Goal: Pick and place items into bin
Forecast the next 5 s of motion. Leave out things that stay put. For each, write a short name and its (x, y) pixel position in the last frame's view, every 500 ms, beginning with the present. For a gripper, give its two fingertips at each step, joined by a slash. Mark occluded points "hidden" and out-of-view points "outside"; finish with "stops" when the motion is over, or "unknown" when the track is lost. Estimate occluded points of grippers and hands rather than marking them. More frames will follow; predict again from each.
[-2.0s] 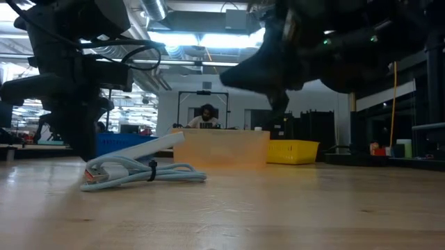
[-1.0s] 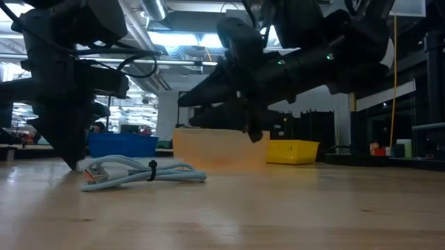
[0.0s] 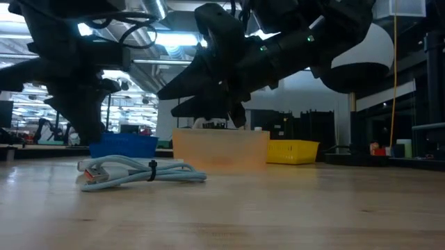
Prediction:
flat white box: (129, 166) (129, 166) (127, 165) (127, 165) (127, 165) (123, 165) (114, 161) (115, 156) (127, 161) stops
robot's left gripper: (98, 141)/(98, 141) (105, 146)/(105, 146) (107, 158)/(107, 159) (106, 159)/(106, 159) (105, 160)/(105, 160) (105, 160)/(105, 160) (105, 160)/(105, 160) (106, 159)/(106, 160) (107, 167)/(107, 167) stops
robot's right gripper: (162, 98)/(172, 113) (162, 98)/(172, 113) (162, 98)/(172, 113) (171, 118)/(183, 133) (180, 132)/(193, 148) (172, 157)/(187, 171) (155, 155)/(172, 169) (144, 141)/(160, 157) (177, 144)/(192, 155) (183, 152)/(200, 165) (175, 143)/(190, 157)

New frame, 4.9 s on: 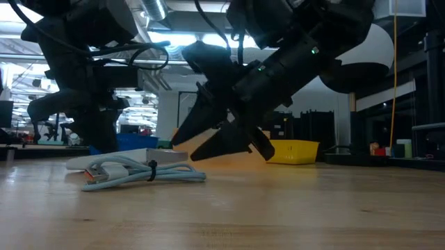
flat white box: (127, 160) (127, 160) (117, 154) (112, 150) (111, 149) (95, 168) (93, 168) (93, 168) (102, 168) (114, 166) (119, 166)
robot's left gripper: (107, 167)/(107, 167) (107, 167)/(107, 167) (107, 167)/(107, 167) (115, 165)/(115, 165) (118, 163)/(118, 163) (125, 162)/(125, 162) (122, 154)/(122, 154) (63, 143)/(63, 143) (44, 180)/(44, 180) (114, 158)/(114, 158) (115, 135)/(115, 135)
robot's right gripper: (174, 142)/(190, 157) (171, 152)/(186, 165) (154, 143)/(167, 160) (151, 141)/(158, 153) (153, 141)/(160, 152) (154, 135)/(160, 147) (143, 116)/(147, 128) (161, 64)/(165, 75) (171, 29)/(176, 40) (171, 21)/(175, 32) (172, 23)/(176, 34)

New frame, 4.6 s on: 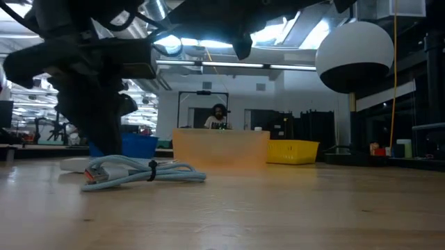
flat white box: (117, 166) (119, 166) (122, 165) (122, 165) (122, 165) (122, 165) (122, 165) (122, 165) (129, 165) (147, 167) (155, 167)
robot's left gripper: (120, 159)/(119, 159) (112, 127)/(112, 127) (97, 145)/(97, 145) (107, 146)/(107, 146) (104, 155)/(104, 155) (107, 155)/(107, 155) (108, 153)/(108, 153) (112, 155)/(112, 155) (110, 160)/(110, 160) (126, 160)/(126, 160) (127, 146)/(127, 146)
robot's right gripper: (172, 21)/(176, 33) (173, 24)/(177, 36) (174, 28)/(178, 39) (176, 33)/(180, 44) (176, 35)/(180, 46) (177, 39)/(181, 49) (177, 45)/(181, 54) stops

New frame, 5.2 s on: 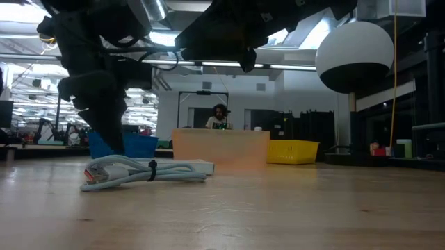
robot's left gripper: (122, 152)/(122, 152) (127, 154)/(127, 154) (127, 157)/(127, 157) (131, 152)/(131, 152) (125, 156)/(125, 156) (132, 152)/(132, 152) (132, 155)/(132, 155) (128, 158)/(128, 158) (123, 163)/(123, 163) stops
robot's right gripper: (178, 46)/(182, 56) (179, 47)/(183, 56) (179, 47)/(183, 57) (179, 48)/(183, 58) (180, 49)/(184, 58) (180, 49)/(184, 58) (180, 49)/(184, 59) (180, 49)/(184, 59) (179, 78)/(185, 87) (212, 111)/(219, 117) (243, 129)/(253, 135)

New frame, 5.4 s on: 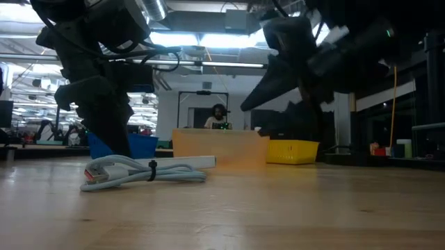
flat white box: (161, 165) (163, 165) (163, 165) (163, 165) (164, 155) (164, 149) (175, 122) (211, 84) (248, 70) (261, 80) (274, 89)
robot's left gripper: (125, 164)/(125, 164) (126, 163)/(126, 163) (127, 163)/(127, 163) (127, 163)/(127, 163) (133, 160)/(133, 160) (133, 159)/(133, 159) (128, 105)/(128, 105) (139, 44)/(139, 44) (140, 43)/(140, 43) (162, 50)/(162, 50) (168, 62)/(168, 62)
robot's right gripper: (243, 111)/(257, 134) (214, 123)/(231, 150) (204, 140)/(224, 166) (192, 148)/(214, 172) (177, 145)/(198, 172) (179, 150)/(184, 156) (184, 134)/(185, 135) (215, 76)/(216, 77) (262, 67)/(263, 68) (259, 80)/(260, 80) (275, 94)/(275, 94)

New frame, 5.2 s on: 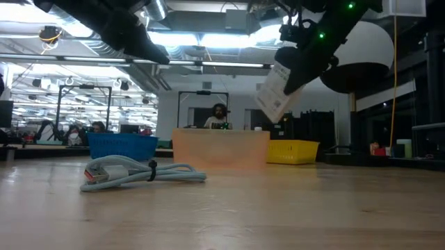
flat white box: (280, 93) (290, 94) (296, 109) (297, 124) (298, 129) (297, 135) (296, 139) (290, 146) hidden hidden hidden
robot's right gripper: (287, 93)/(287, 93) (303, 92)/(303, 92) (306, 106)/(307, 105) (303, 123)/(303, 122) (306, 125)/(306, 124) (306, 128)/(308, 124) (305, 134)/(308, 128) (294, 126)/(298, 122) (291, 120)/(295, 117) (263, 71)/(264, 72) (257, 75)/(257, 75)

